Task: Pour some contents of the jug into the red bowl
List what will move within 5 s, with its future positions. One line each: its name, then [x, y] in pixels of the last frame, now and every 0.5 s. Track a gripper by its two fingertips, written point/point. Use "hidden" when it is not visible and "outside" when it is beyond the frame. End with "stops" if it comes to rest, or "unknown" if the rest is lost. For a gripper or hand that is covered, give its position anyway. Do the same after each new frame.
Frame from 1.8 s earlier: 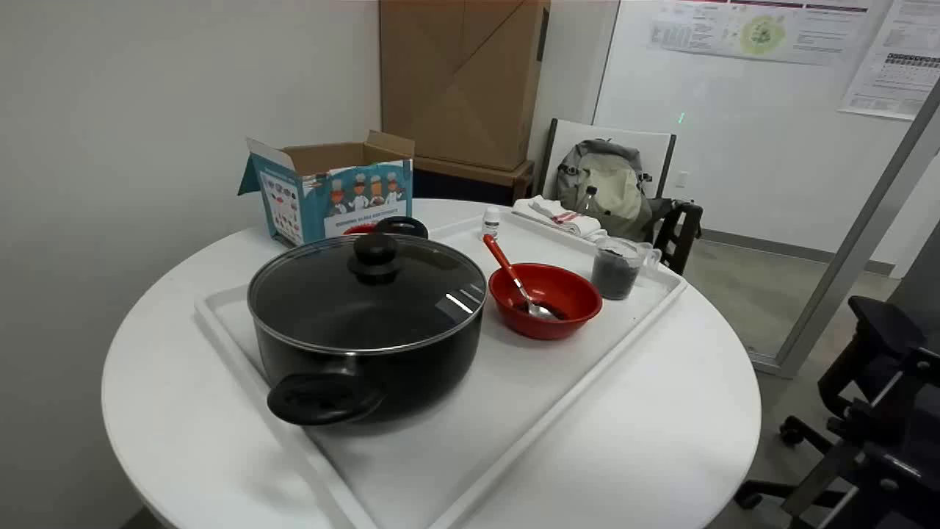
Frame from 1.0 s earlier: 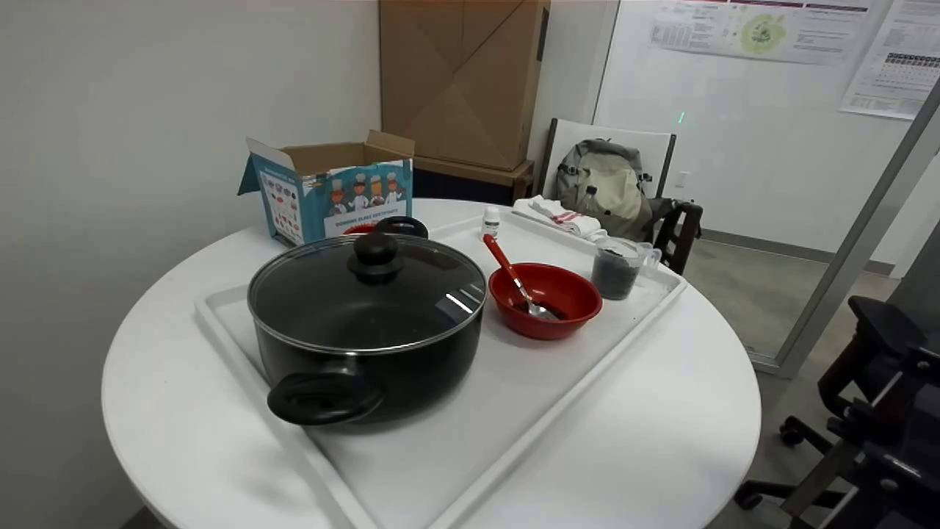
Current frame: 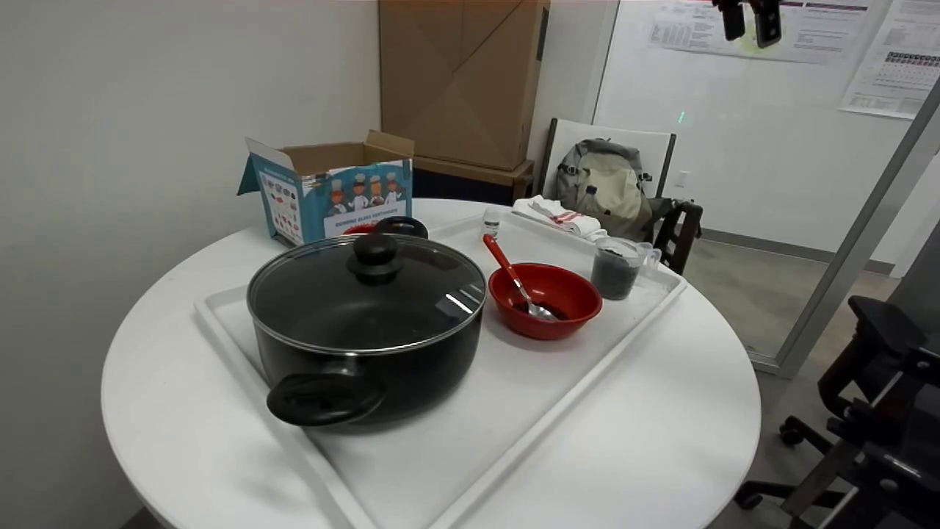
clear plastic jug of dark beans: [620, 269] [620, 269] [620, 269] [620, 269] [620, 269] [620, 269] [620, 269] [620, 269] [618, 267] [615, 265] [609, 251]
gripper: [737, 38]/[768, 46] [719, 81]/[756, 88] [717, 128]/[750, 137] [687, 163]/[717, 176] [654, 194]/[680, 208] [644, 211]/[668, 226] [642, 230]/[668, 246] [639, 242]/[663, 256] [650, 250]/[659, 255] [648, 251]/[656, 256] [635, 239]/[643, 244]

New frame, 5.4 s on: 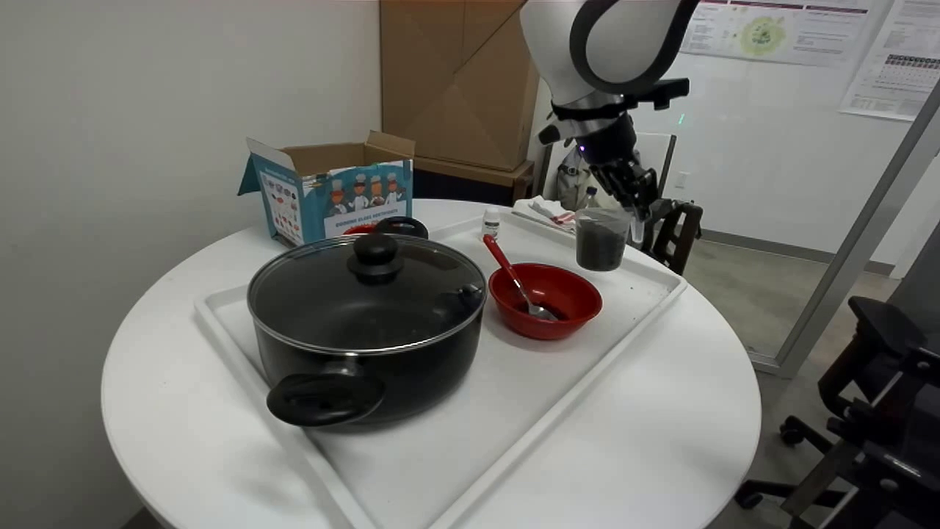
clear plastic jug of dark beans: [604, 238] [595, 232] [583, 232] [588, 225] [583, 211] hidden hidden hidden hidden hidden hidden
gripper: [633, 215]/[644, 219] [622, 152]/[636, 155] [603, 180]/[618, 187] [605, 179]/[621, 186] [594, 159]/[610, 166] [583, 161]/[599, 168] [570, 152]/[587, 159] [557, 142]/[573, 149] [553, 134]/[569, 141] [557, 132]/[574, 139] [557, 129]/[575, 136]

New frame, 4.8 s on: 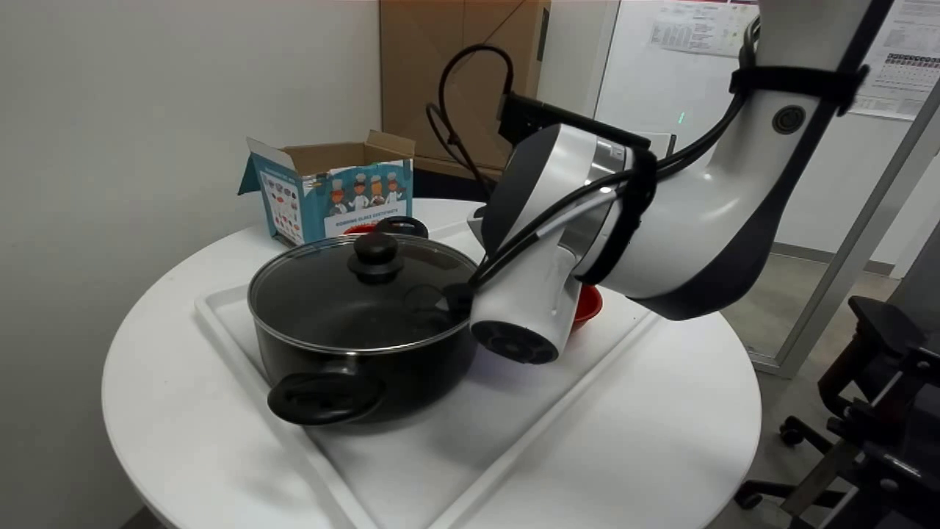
clear plastic jug of dark beans: hidden hidden hidden hidden hidden [609, 244] [606, 222] [600, 204] [616, 192] [623, 216] [623, 247]
gripper: [557, 129]/[574, 136] [558, 128]/[576, 134] [571, 133]/[589, 139] [610, 156]/[627, 162] [626, 172]/[642, 180] [634, 196]/[648, 204] [644, 183]/[654, 190] [650, 183]/[655, 188] [664, 183]/[665, 188] [675, 206]/[675, 211] [673, 239]/[673, 244]

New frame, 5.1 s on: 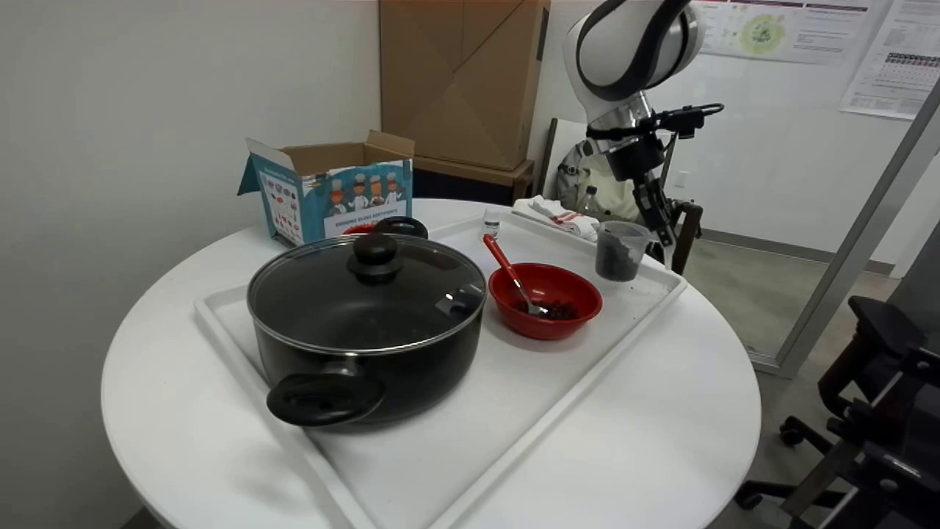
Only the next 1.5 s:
gripper: [673, 242]/[672, 248] [670, 258]/[669, 264] [658, 248]/[656, 264] [637, 204]/[619, 213]

